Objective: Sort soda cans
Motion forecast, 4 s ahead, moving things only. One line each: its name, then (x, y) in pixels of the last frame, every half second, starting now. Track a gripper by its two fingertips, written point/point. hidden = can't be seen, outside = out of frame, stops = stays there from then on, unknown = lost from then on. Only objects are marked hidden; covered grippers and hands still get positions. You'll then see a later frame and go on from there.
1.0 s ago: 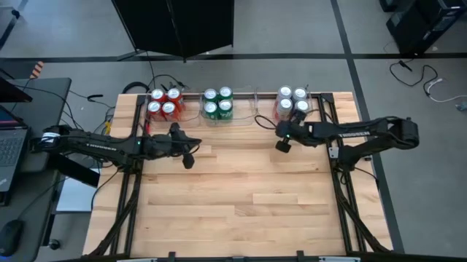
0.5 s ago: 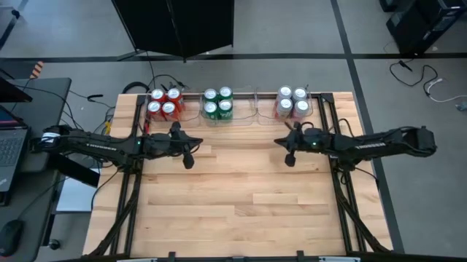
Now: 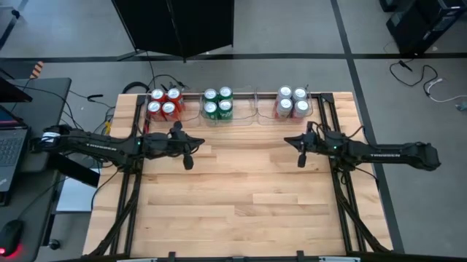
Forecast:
robot's left gripper: (205, 140)/(205, 141) (207, 147)/(207, 148) (191, 147)/(191, 147) (182, 143)/(182, 144) (183, 150)/(183, 151) stops

